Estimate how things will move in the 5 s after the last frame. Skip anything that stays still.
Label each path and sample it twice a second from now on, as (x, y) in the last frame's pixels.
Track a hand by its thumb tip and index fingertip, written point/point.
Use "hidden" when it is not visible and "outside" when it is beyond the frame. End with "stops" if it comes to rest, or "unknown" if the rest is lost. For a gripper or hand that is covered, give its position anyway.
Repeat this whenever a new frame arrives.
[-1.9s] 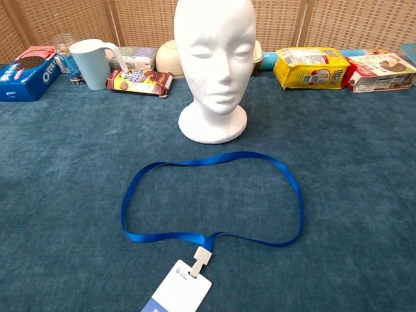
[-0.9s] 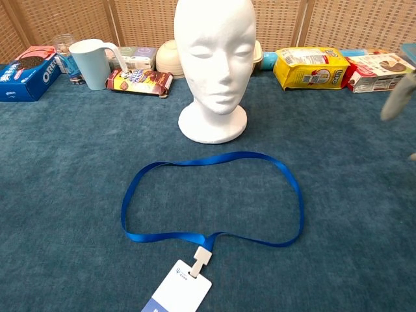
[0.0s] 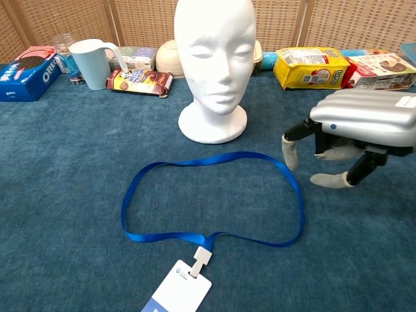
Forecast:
right robot hand: (312, 179)/(292, 168) (305, 180)/(287, 170) (306, 186)/(289, 178) (308, 191)/(291, 185) (309, 194)/(294, 187) (307, 195)/(295, 190) (300, 195)/(292, 190) (294, 193)/(289, 190) (292, 193)/(287, 190) (291, 190)/(287, 187) (291, 182)/(287, 178)

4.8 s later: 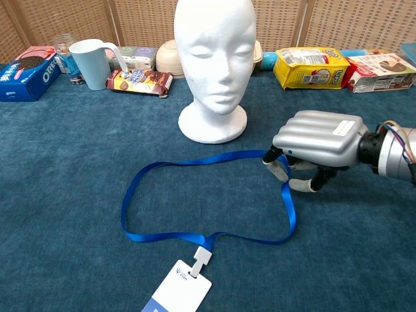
left robot hand: outside outside outside (23, 164)/(51, 131) (83, 184)/(106, 169) (105, 195)/(124, 182) (120, 202)/(138, 190) (120, 205)/(138, 194) (120, 207)/(138, 196) (115, 207)/(132, 196) (117, 206)/(132, 196)
right robot hand: (291, 184)/(286, 180) (292, 179)/(289, 175) (291, 180)/(287, 176) (294, 178)/(291, 174) (296, 179)/(292, 174) (296, 181)/(292, 176) (298, 180)/(294, 176) stops

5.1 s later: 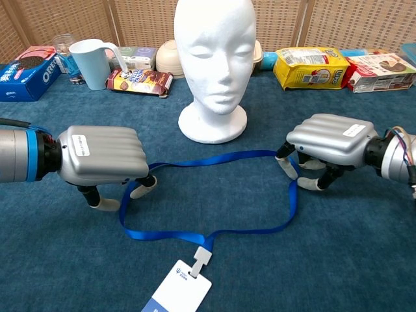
blue lanyard with ID badge: (203, 227) (205, 227) (205, 227) (204, 226) (202, 213) (207, 141) (212, 86) (218, 54) (215, 44) (206, 29) (202, 27)
left robot hand: (118, 205)/(133, 196) (124, 203)/(131, 197) (125, 203)/(130, 198) (124, 192)/(129, 186) (118, 144)/(122, 138) (108, 78)/(111, 72) (99, 18)/(100, 12) outside outside outside outside
right robot hand: (299, 182)/(295, 178) (300, 182)/(297, 178) (301, 183)/(298, 179) (297, 174)/(293, 169) (301, 135)/(296, 128) (313, 61)/(309, 54) (327, 0)/(320, 0) outside outside outside outside

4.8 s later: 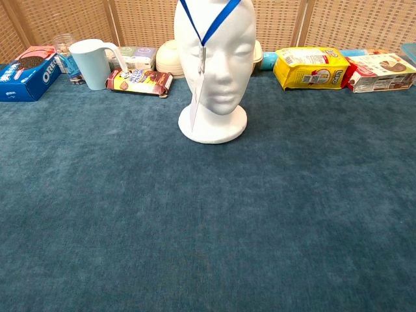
blue lanyard with ID badge: (205, 29) (198, 25) (193, 23) (204, 27) (227, 26) (225, 30) (224, 33) (218, 34) (211, 35) (209, 38) (210, 41)

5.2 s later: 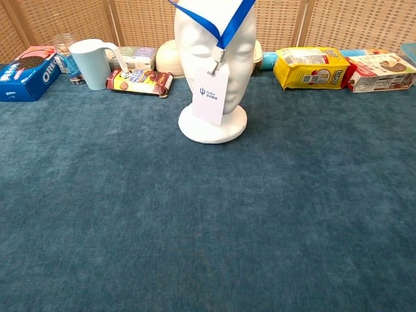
blue lanyard with ID badge: (211, 42) (211, 47) (209, 50) (205, 52) (182, 77) (183, 81) (182, 98) (193, 133) stops
left robot hand: outside outside outside outside (105, 9)/(111, 0) (115, 20)/(125, 0) (121, 19)/(130, 0) outside outside outside outside

